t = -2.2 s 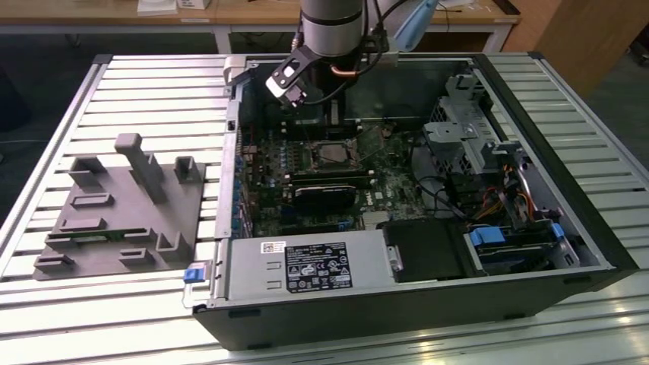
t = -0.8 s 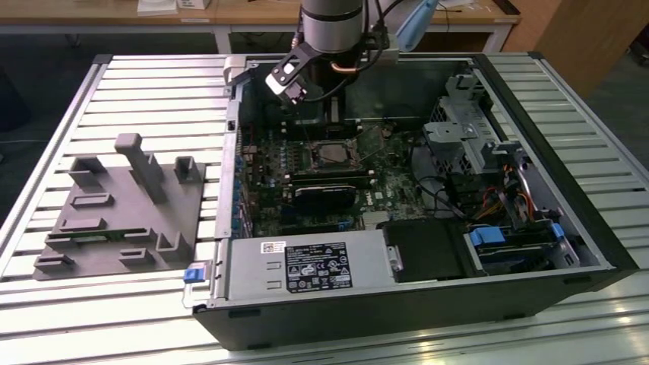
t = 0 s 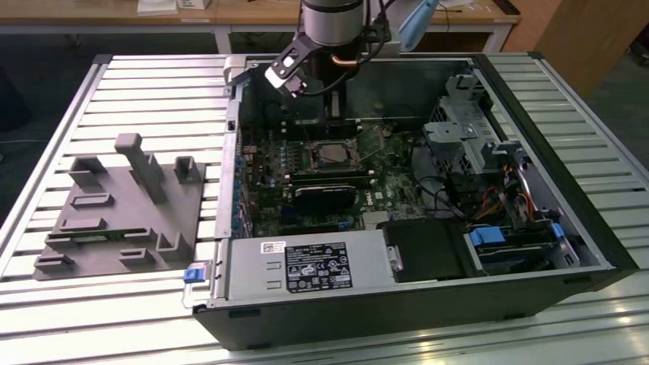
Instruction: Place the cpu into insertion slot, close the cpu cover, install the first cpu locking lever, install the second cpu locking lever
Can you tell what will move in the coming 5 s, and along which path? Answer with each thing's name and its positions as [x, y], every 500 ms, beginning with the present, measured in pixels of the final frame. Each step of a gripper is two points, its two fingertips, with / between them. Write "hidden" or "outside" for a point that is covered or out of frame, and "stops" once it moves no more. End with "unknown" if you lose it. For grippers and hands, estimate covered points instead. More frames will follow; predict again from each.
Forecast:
gripper: [336, 140]/[336, 139] [336, 137]/[336, 137] [336, 137]/[336, 137] [337, 137]/[337, 137] [338, 137]/[338, 137] [340, 137]/[340, 137] [342, 137]/[342, 137] [344, 137]/[344, 137] [347, 137]/[347, 136] [349, 137]/[349, 136] [352, 136]/[352, 136]

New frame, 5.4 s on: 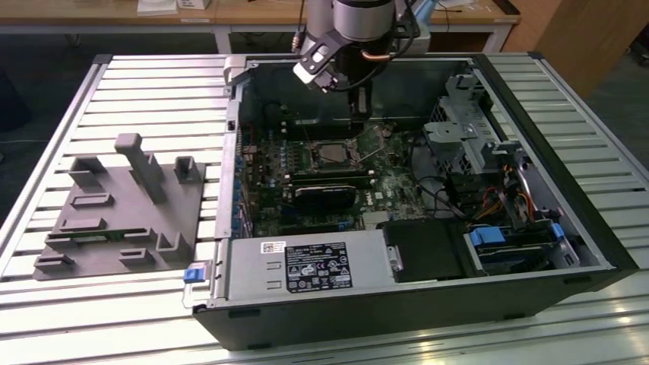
gripper: [357, 136]/[357, 136] [363, 136]/[363, 135] [371, 135]/[370, 135] [376, 135]/[376, 135] [382, 135]/[382, 134] [389, 135]/[389, 134] [391, 136]/[391, 136] stops

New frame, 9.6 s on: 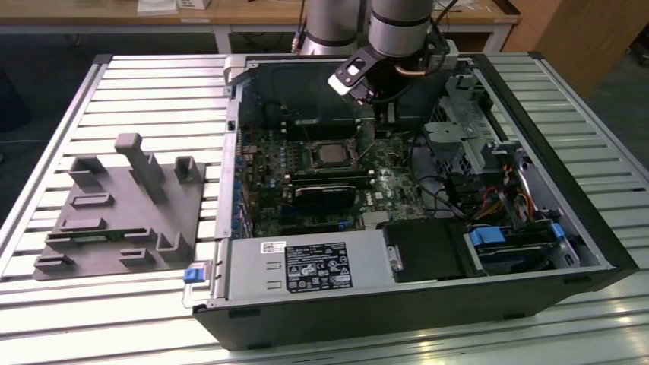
metal CPU socket cover: [364, 140] [361, 139] [358, 139] [355, 139] [350, 141] [338, 150] [334, 153] stops
gripper: [379, 143]/[379, 143] [374, 143]/[374, 143] [370, 144]/[370, 143] [364, 144]/[364, 144] [359, 144]/[359, 144] [356, 144]/[356, 144] [355, 145]/[355, 144] [348, 146]/[348, 146] stops

